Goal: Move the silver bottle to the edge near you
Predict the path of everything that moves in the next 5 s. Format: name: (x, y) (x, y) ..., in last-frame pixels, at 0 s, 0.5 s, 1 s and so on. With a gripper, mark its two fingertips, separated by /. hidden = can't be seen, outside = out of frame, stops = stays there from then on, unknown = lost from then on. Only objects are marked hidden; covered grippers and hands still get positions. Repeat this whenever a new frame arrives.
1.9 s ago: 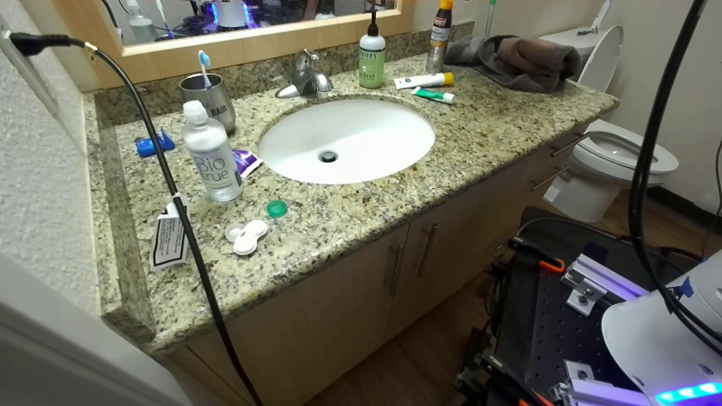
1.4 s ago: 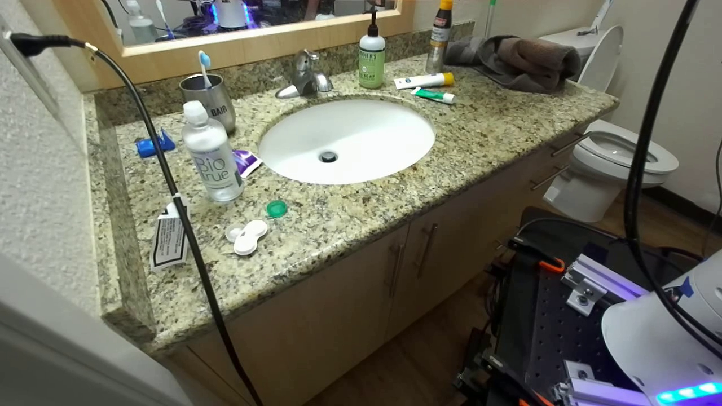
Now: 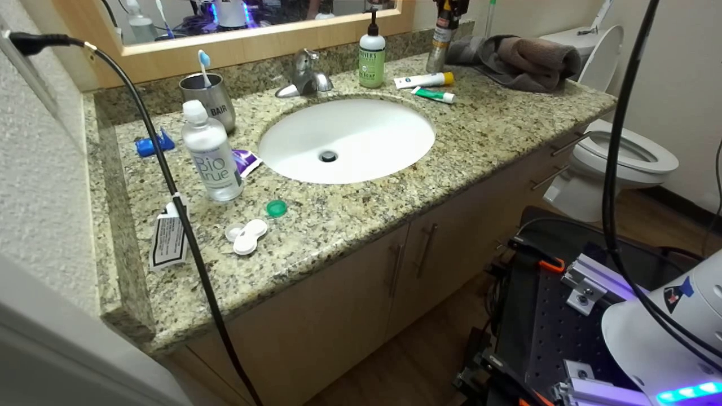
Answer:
silver spray bottle with orange cap: (441, 37) (443, 35) (460, 12) (504, 3) (548, 7) (563, 20) (574, 35) (584, 50) (572, 66) (567, 74) (567, 74)
black robot gripper: (438, 21)/(455, 27) (439, 23)/(453, 27) outside outside outside outside outside (572, 33)/(603, 34) (564, 49)/(594, 52) (559, 58)/(588, 61) (558, 59)/(588, 62)

